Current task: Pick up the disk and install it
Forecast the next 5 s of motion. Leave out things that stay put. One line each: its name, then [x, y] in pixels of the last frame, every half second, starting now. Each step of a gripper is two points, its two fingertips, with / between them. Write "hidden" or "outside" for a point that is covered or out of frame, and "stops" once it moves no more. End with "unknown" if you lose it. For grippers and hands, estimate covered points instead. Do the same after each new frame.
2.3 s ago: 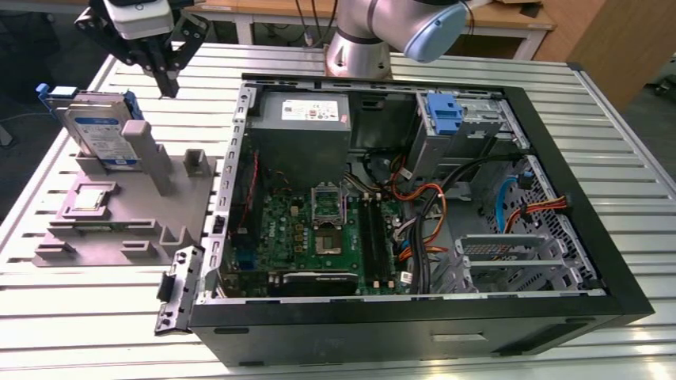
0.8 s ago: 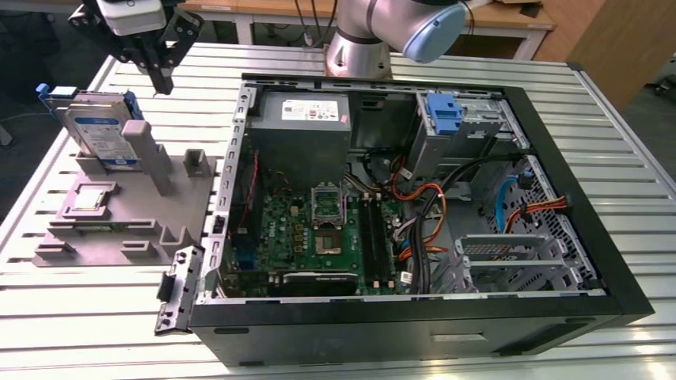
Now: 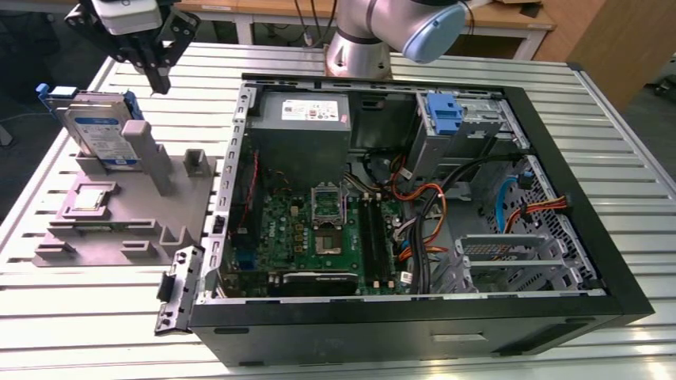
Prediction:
black robot gripper: [156, 93]/[165, 93] [151, 92]/[159, 92] [145, 91]/[153, 91] [141, 89]/[149, 89] [138, 89]/[146, 89] [137, 88]/[145, 88] [135, 88]/[144, 88] [134, 88]/[143, 88] [130, 87]/[139, 87] stops

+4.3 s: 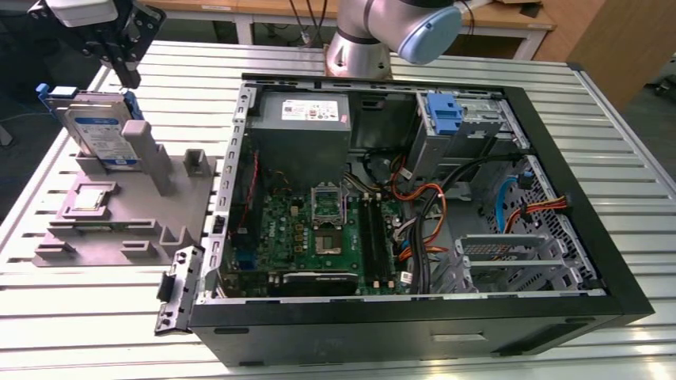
black robot gripper: [128, 87]/[136, 87] [128, 87]/[136, 87] [128, 87]/[136, 87] [126, 87]/[134, 87] [118, 85]/[127, 85] [109, 84]/[118, 84] [100, 83]/[108, 83] [96, 82]/[104, 82] stops

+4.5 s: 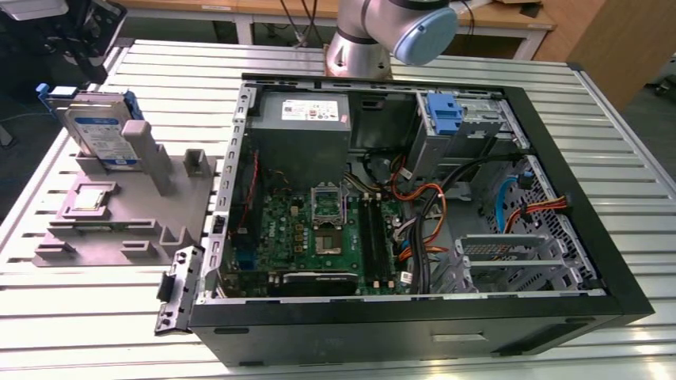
black robot gripper: [94, 82]/[102, 82] [92, 82]/[100, 82] [89, 82]/[97, 82] [86, 82]/[95, 82] [84, 81]/[92, 81] [81, 81]/[89, 81] [77, 81]/[86, 81] [74, 80]/[83, 80] stops

